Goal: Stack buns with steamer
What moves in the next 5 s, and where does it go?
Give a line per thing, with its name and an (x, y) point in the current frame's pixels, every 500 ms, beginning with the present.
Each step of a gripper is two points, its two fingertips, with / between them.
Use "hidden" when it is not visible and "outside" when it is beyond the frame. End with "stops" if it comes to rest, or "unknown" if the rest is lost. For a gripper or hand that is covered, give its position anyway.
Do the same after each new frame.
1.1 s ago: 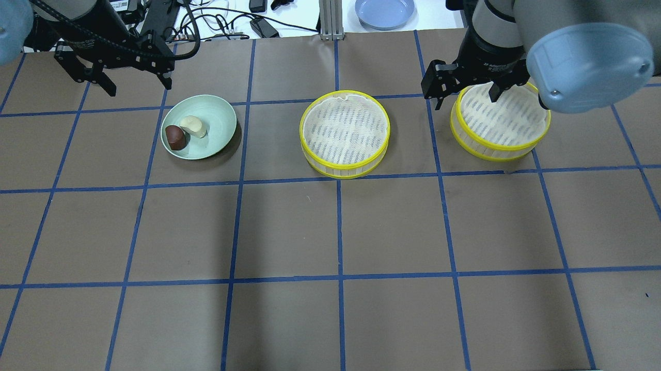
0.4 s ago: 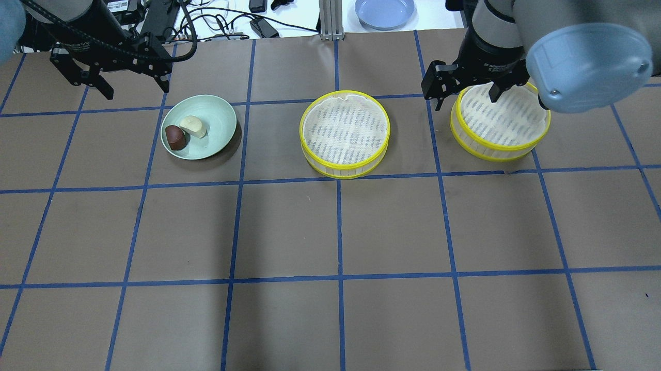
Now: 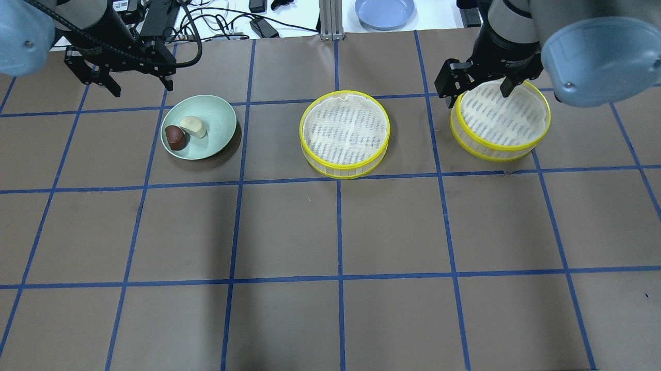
white bun: (193, 126) (193, 126) (193, 125) (192, 123) (195, 116) (215, 104) (269, 107) (323, 111) (326, 110) (326, 110) hidden
yellow-rimmed steamer basket: (501, 117) (501, 117) (501, 117) (501, 117) (501, 117) (500, 117) (498, 112) (495, 107) (455, 101) (400, 97) (348, 99)
robot's left gripper: (130, 93)/(176, 88) (154, 106)/(190, 106) (169, 116)/(200, 117) (182, 124)/(202, 125) (195, 113)/(199, 112) (235, 85)/(238, 83) (307, 96)/(309, 95) (328, 123)/(340, 116) (300, 111)/(332, 94) (229, 93)/(264, 82) (190, 105)/(225, 102)
robot's right gripper: (461, 102)/(511, 92) (507, 117)/(550, 108) (537, 105)/(576, 97) (545, 114)/(581, 107) (533, 113)/(566, 108) (535, 115)/(551, 113) (543, 108)/(546, 108) (534, 96)/(538, 96) (504, 93)/(508, 93) (447, 96)/(451, 96) (396, 102)/(400, 103)

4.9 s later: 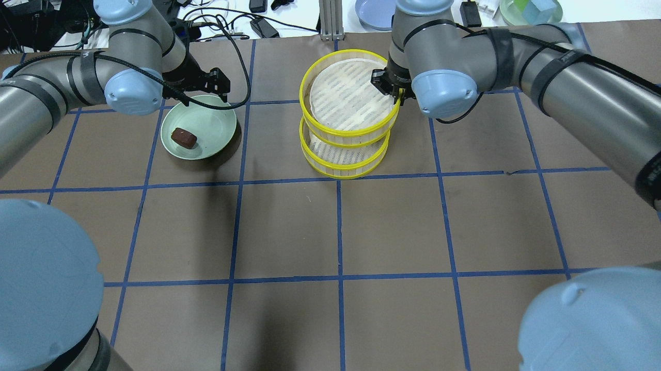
brown bun: (184, 137) (184, 137) (184, 137) (184, 136) (195, 120) (228, 93) (274, 95) (321, 97) (344, 97) stops
yellow-rimmed steamer basket: (349, 98) (342, 107) (342, 114) (345, 121) stops
robot's left gripper: (193, 102)/(227, 98) (177, 118)/(210, 121) (177, 126)/(205, 132) (184, 133)/(204, 138) (192, 113)/(199, 114) (238, 84)/(243, 82) (306, 92)/(311, 89) (323, 105)/(336, 94) (293, 98)/(326, 77) (196, 78)/(237, 67) (123, 93)/(173, 88)
robot's right gripper: (400, 100)/(404, 101) (388, 112)/(391, 113) (388, 123)/(392, 124) (390, 128)/(394, 128) (384, 115)/(409, 117) (404, 97)/(453, 90) (426, 101)/(480, 89) (425, 104)/(478, 92) (433, 102)/(486, 93) (434, 109)/(487, 100) (435, 109)/(488, 101)

